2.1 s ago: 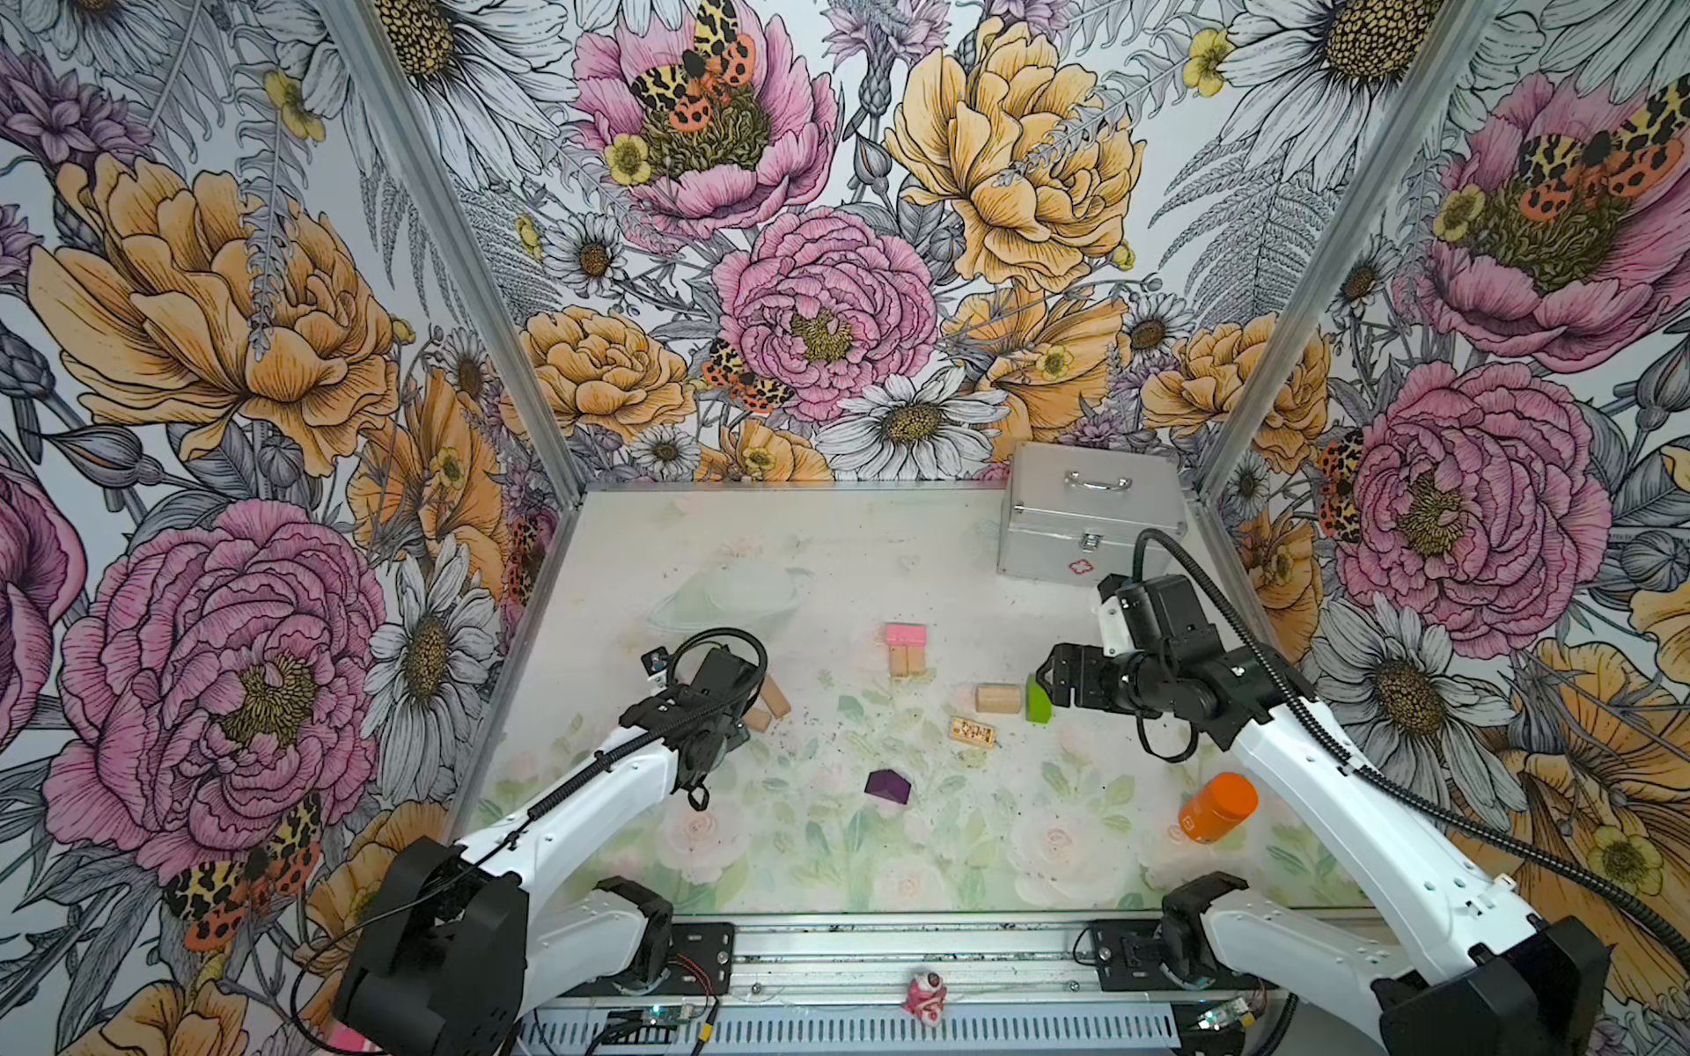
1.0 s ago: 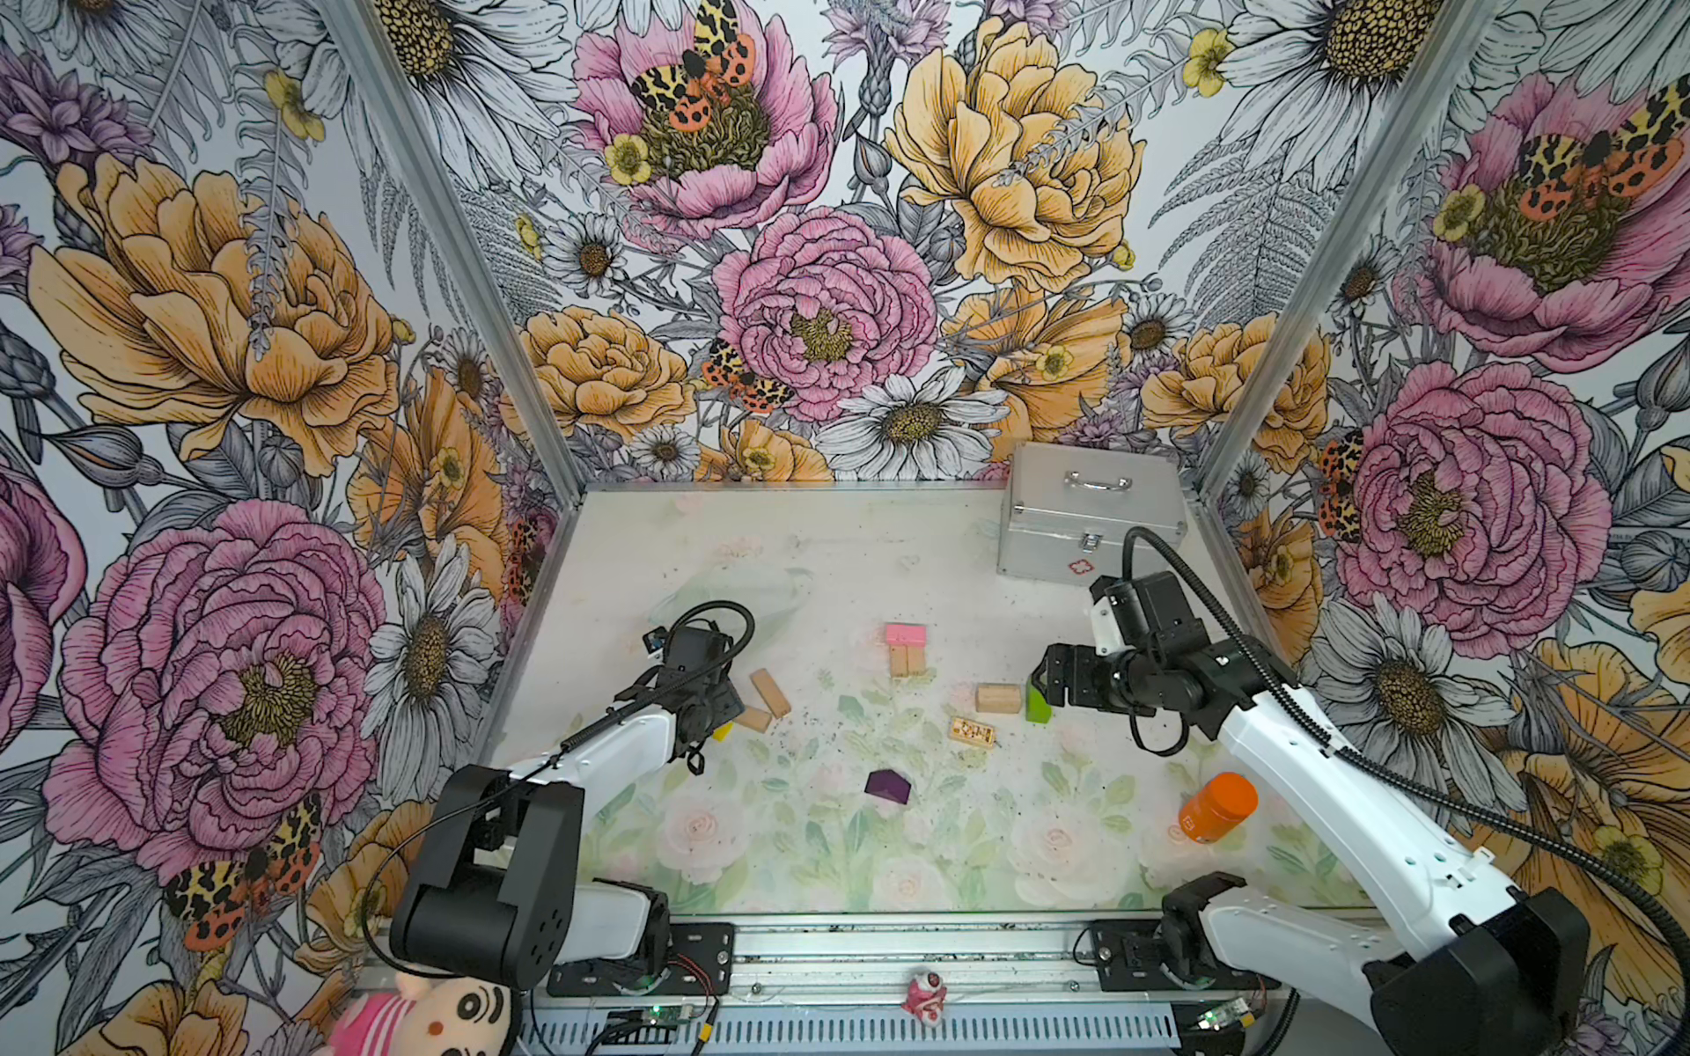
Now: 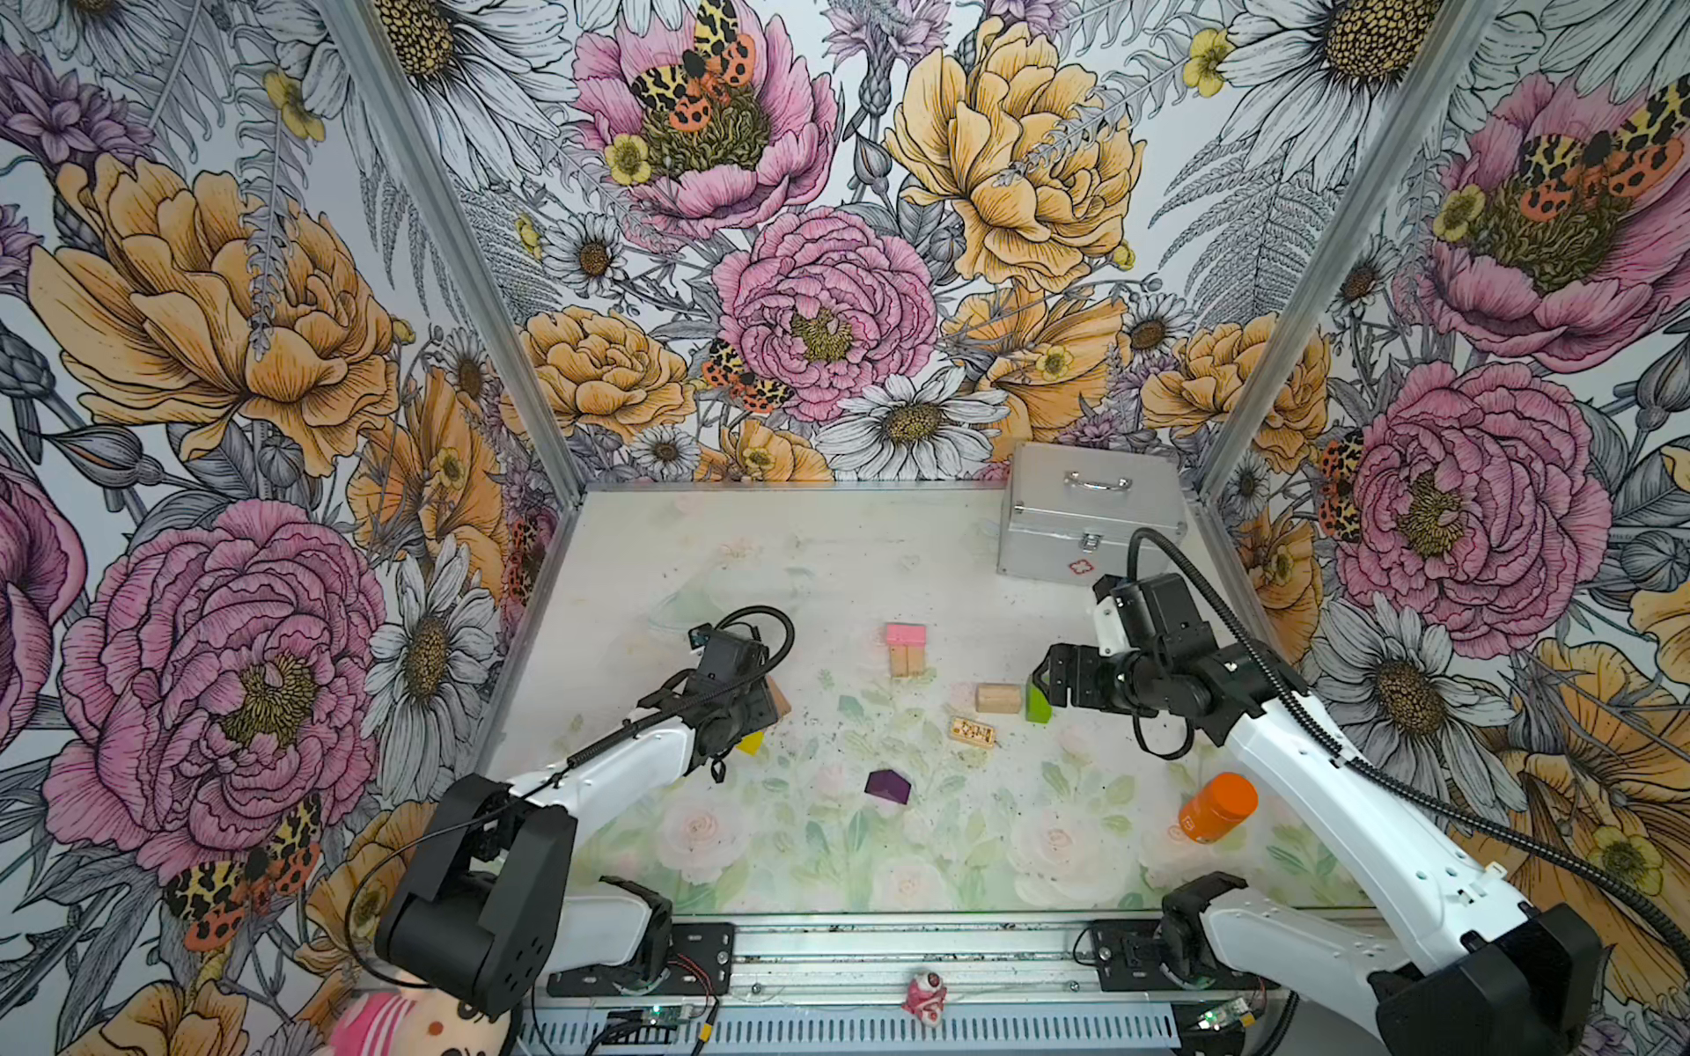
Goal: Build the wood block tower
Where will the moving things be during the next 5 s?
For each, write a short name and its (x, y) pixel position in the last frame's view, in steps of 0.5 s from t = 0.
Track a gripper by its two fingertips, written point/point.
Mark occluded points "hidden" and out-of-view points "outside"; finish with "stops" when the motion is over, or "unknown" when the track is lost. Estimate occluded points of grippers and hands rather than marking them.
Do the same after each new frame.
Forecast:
left gripper: (739, 721)/(766, 731) (746, 724)/(774, 735) (753, 728)/(783, 739) (757, 731)/(789, 741) (755, 730)/(787, 738) (767, 738)/(799, 746) (772, 757)/(802, 765) stops
right gripper: (1035, 671)/(1043, 694) (1035, 672)/(1043, 696) (1035, 674)/(1043, 698) (1036, 675)/(1044, 699) (1039, 671)/(1046, 696) (1044, 671)/(1049, 695) (1045, 671)/(1051, 697) (1034, 676)/(1042, 700) (996, 705)/(1004, 727) (978, 736)/(989, 754) (973, 741)/(986, 759)

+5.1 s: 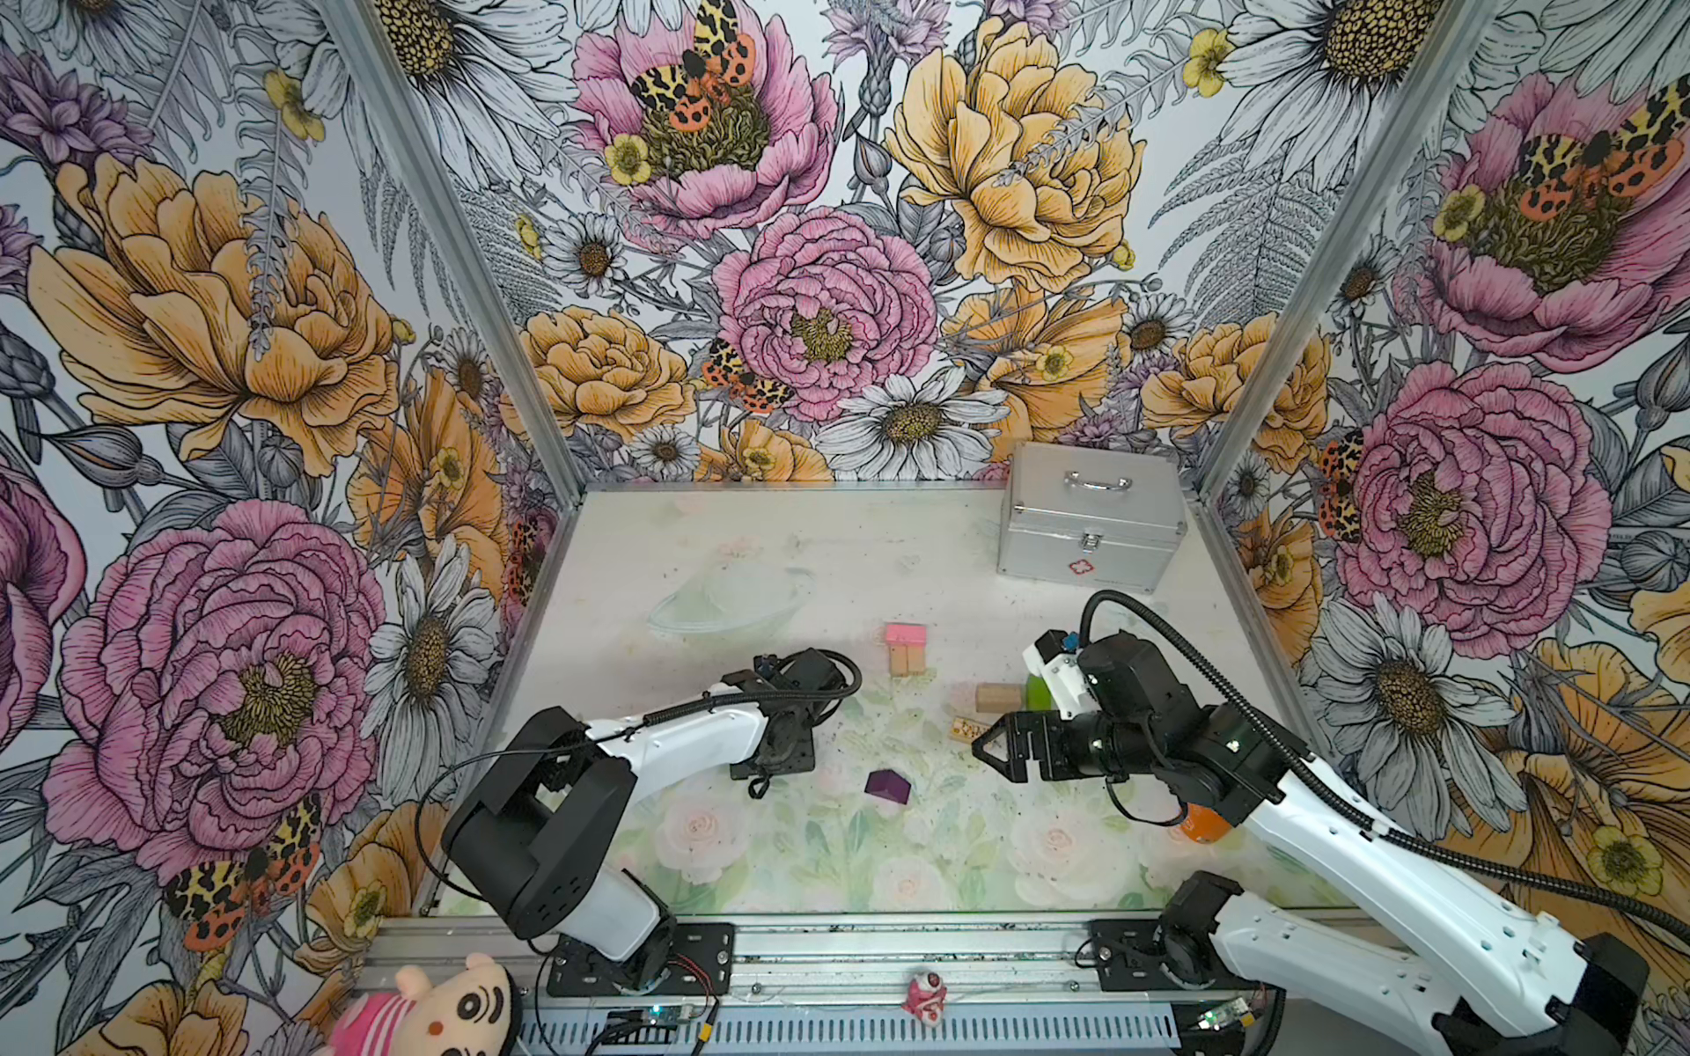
left gripper: (774, 750)/(803, 760) (778, 745)/(807, 755) (800, 721)/(829, 731) (866, 673)/(895, 681) (895, 665)/(924, 673) (899, 660)/(928, 668) (902, 656)/(931, 664) stops
right gripper: (972, 742)/(985, 760) (971, 740)/(984, 759) (980, 731)/(990, 752) (996, 713)/(1006, 737) (1014, 700)/(1024, 726) (1021, 698)/(1032, 724) (1029, 699)/(1040, 725) stops

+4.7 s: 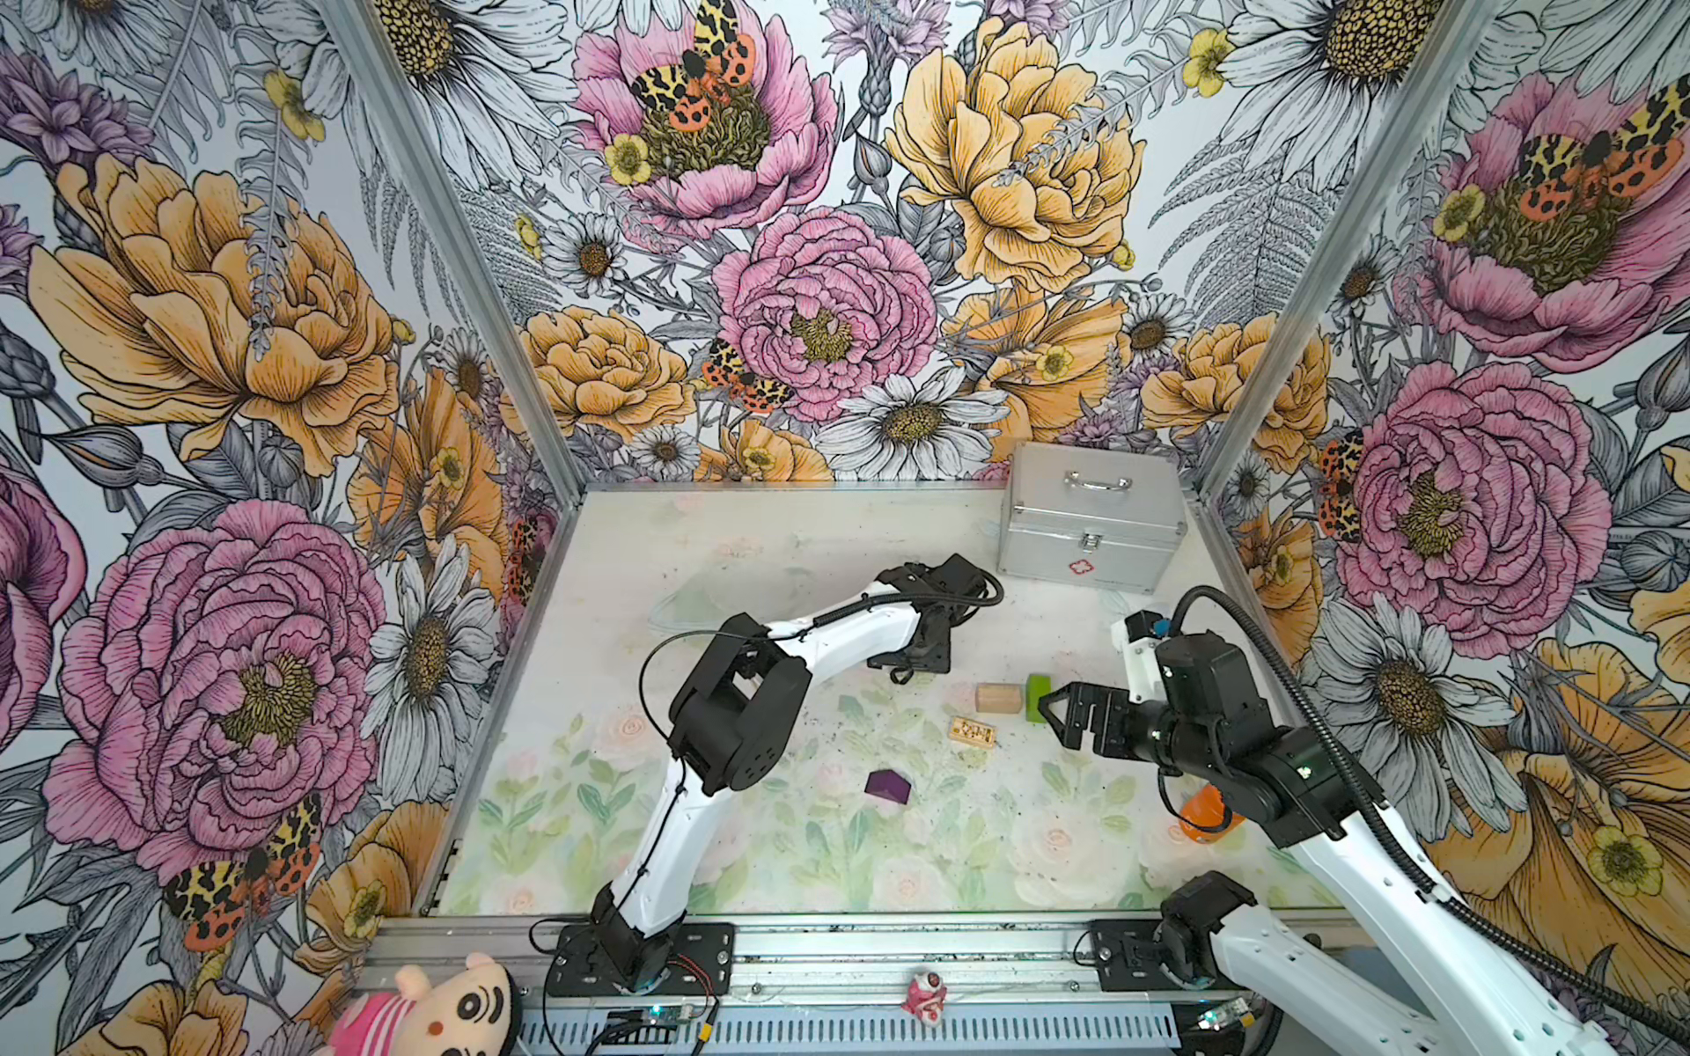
left gripper: (903, 652)/(935, 663) (906, 644)/(943, 652) (840, 692)/(869, 708) (774, 739)/(795, 763) (760, 728)/(782, 755) (753, 721)/(775, 748) (754, 716)/(777, 742) (755, 713)/(779, 739) (754, 717)/(776, 745) (751, 735)/(763, 773) (766, 750)/(771, 800)
right gripper: (1038, 700)/(1048, 726) (1038, 702)/(1048, 729) (985, 684)/(993, 711) (932, 665)/(937, 694) (899, 648)/(901, 677) (897, 645)/(899, 674) (904, 640)/(907, 670) (906, 639)/(908, 668) (898, 639)/(902, 668) (860, 639)/(868, 670) (800, 655)/(811, 686)

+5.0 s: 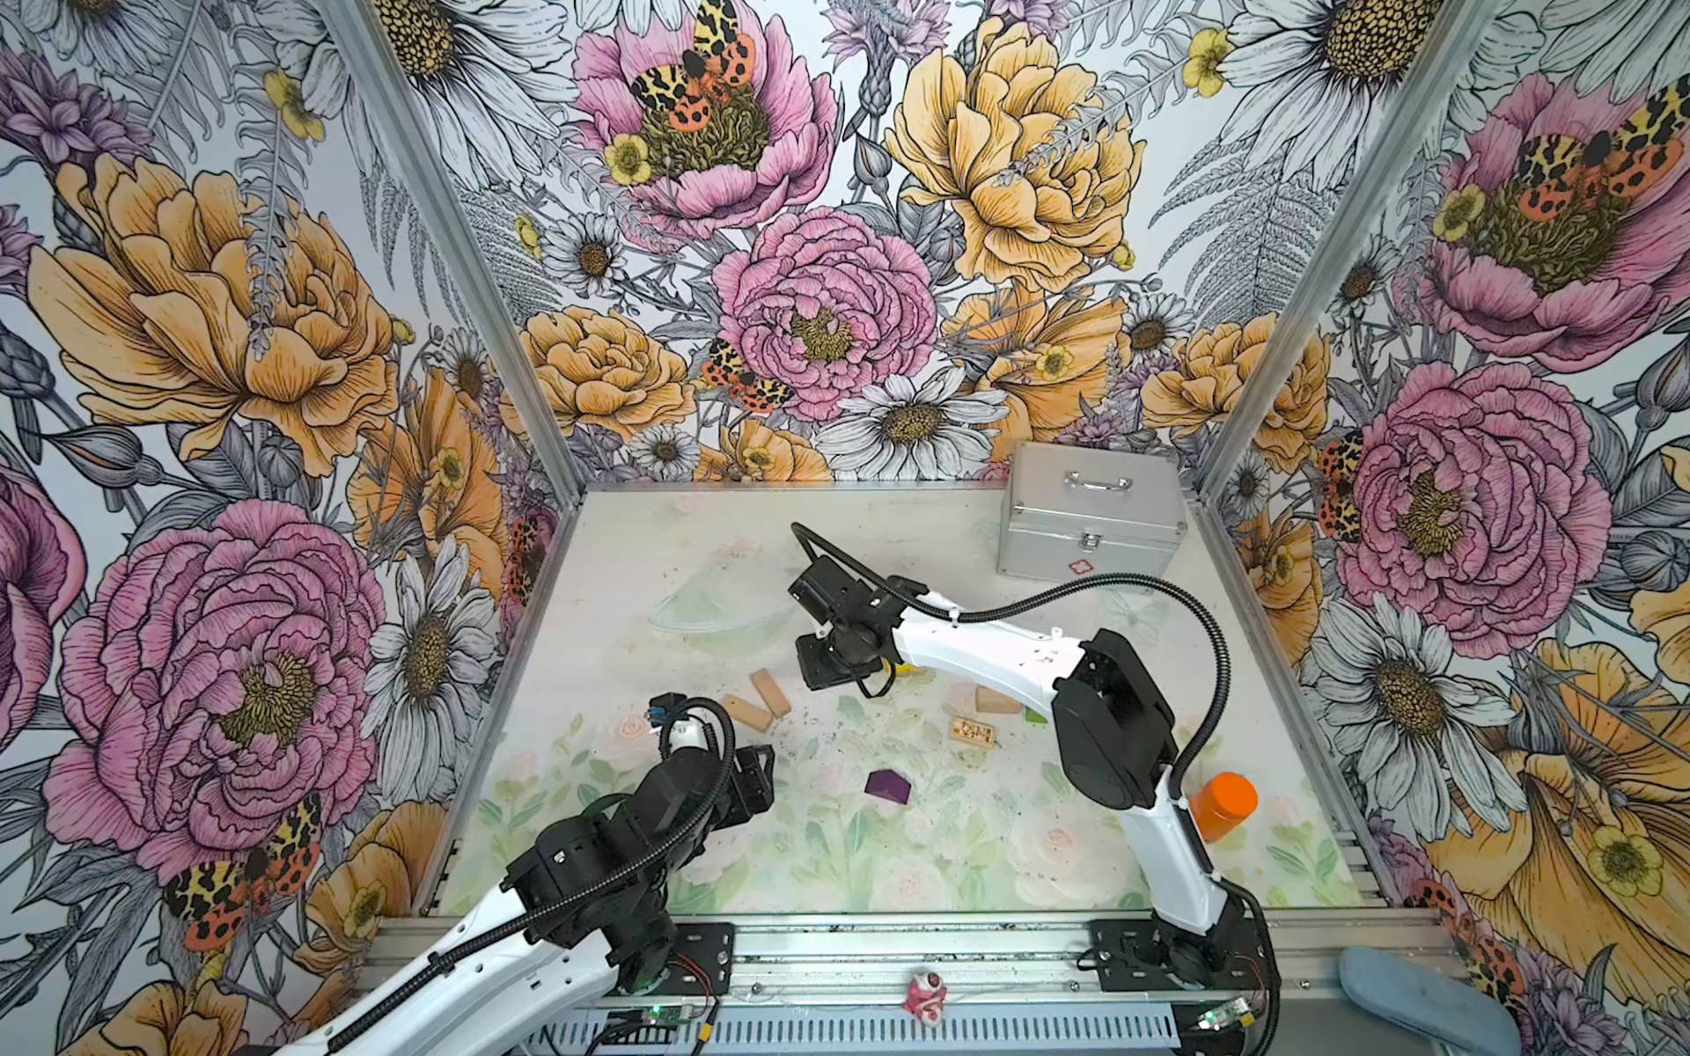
left gripper: (766, 750)/(771, 800) (775, 761)/(773, 813) (789, 771)/(780, 824) (803, 779)/(791, 834) (808, 781)/(795, 837) (808, 779)/(795, 835) (808, 777)/(795, 832) (808, 773)/(796, 828) (808, 766)/(799, 822) stops
right gripper: (800, 655)/(811, 686) (776, 659)/(789, 689) (760, 671)/(776, 702) (756, 679)/(772, 709) (759, 681)/(773, 708) (763, 679)/(776, 708) (786, 652)/(799, 683) (845, 661)/(858, 693) (874, 673)/(885, 704) stops

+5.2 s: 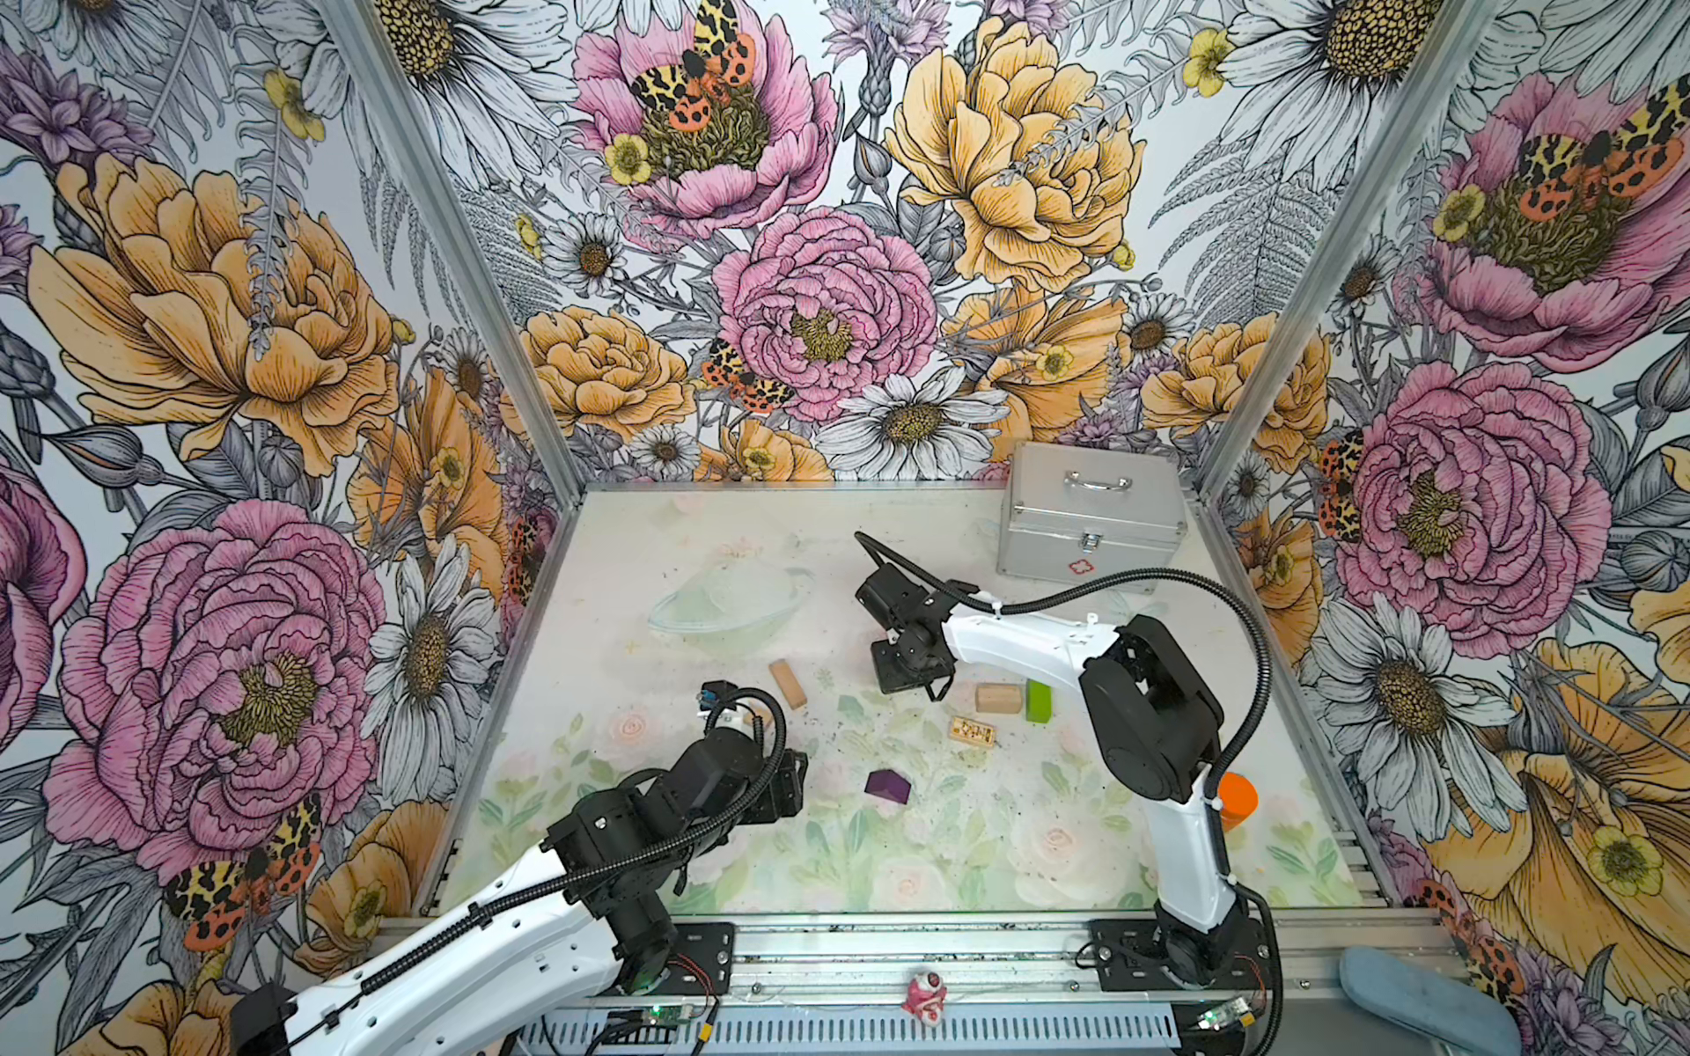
right gripper: (877, 660)/(885, 692) (872, 655)/(880, 687) (870, 653)/(877, 683) (869, 652)/(877, 681) (841, 654)/(851, 684) (795, 657)/(808, 689) (777, 671)/(792, 701) (766, 678)/(782, 708) stops

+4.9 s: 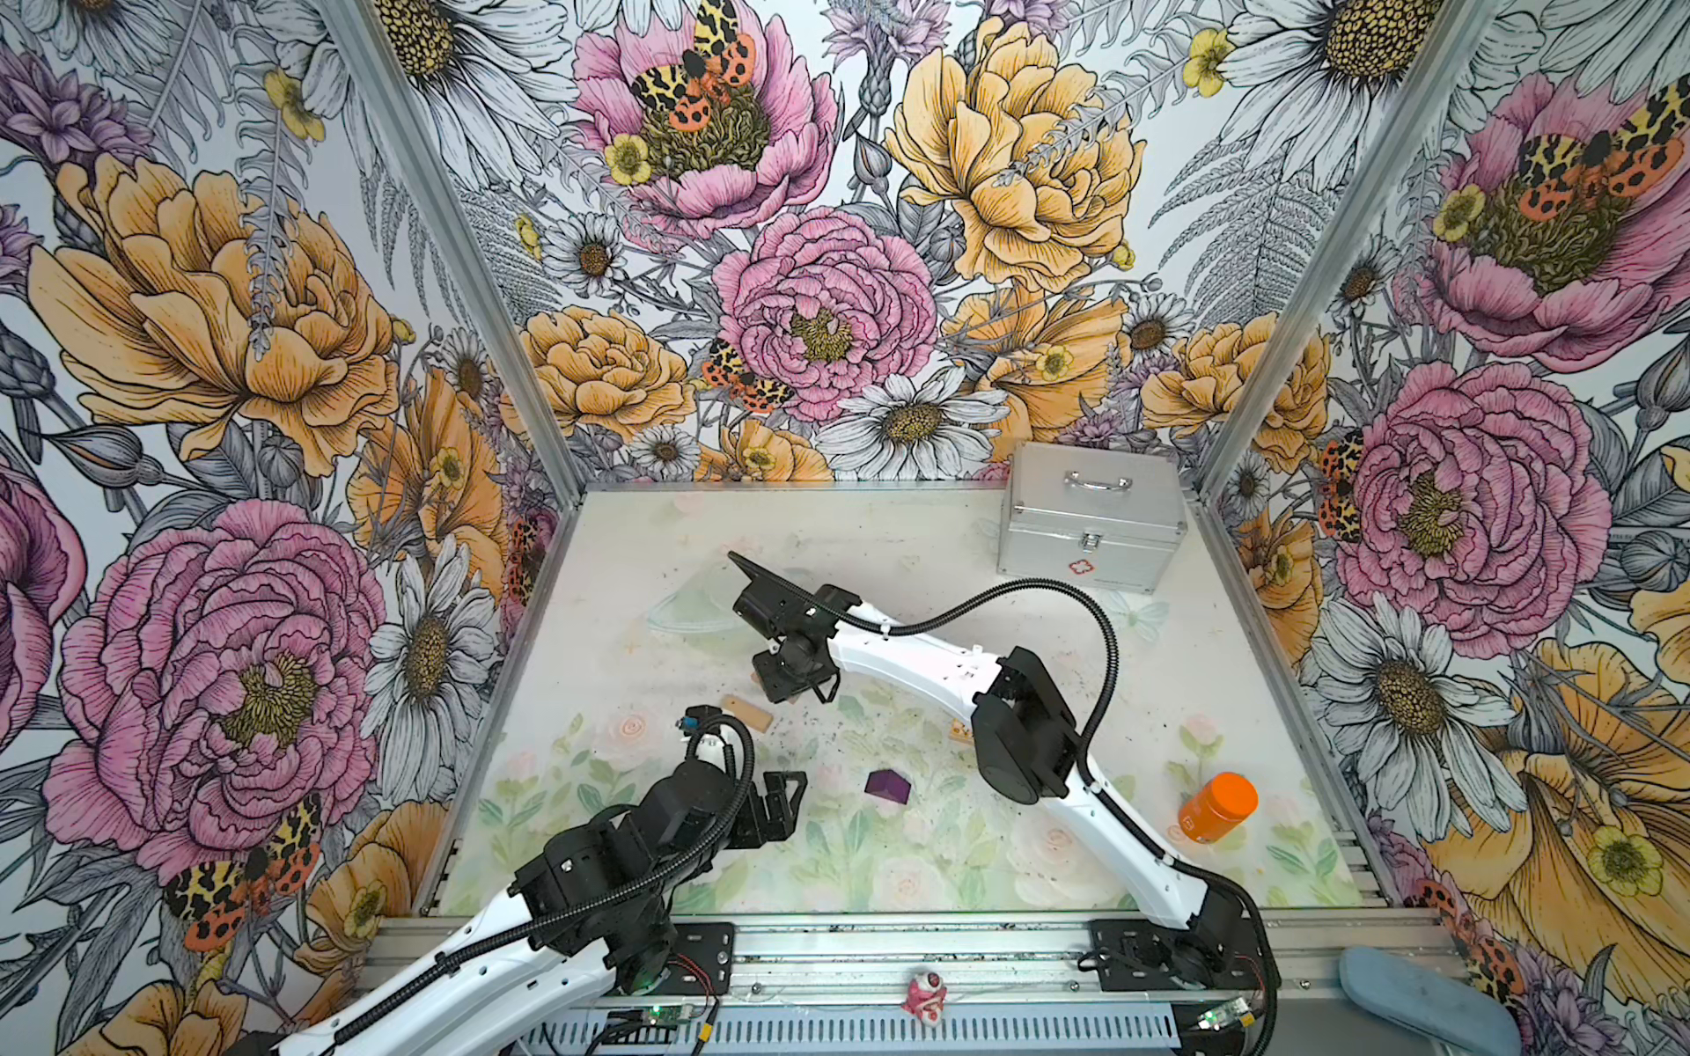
left gripper: (805, 774)/(792, 832) (808, 774)/(795, 829) (811, 769)/(797, 824) (803, 744)/(798, 797) (805, 721)/(800, 774) (814, 718)/(806, 771) (818, 714)/(810, 767) stops
right gripper: (758, 673)/(774, 702) (760, 681)/(776, 705) (760, 681)/(776, 705) (783, 637)/(796, 661) (829, 620)/(840, 644) (893, 621)/(901, 645) (895, 627)/(903, 650) stops

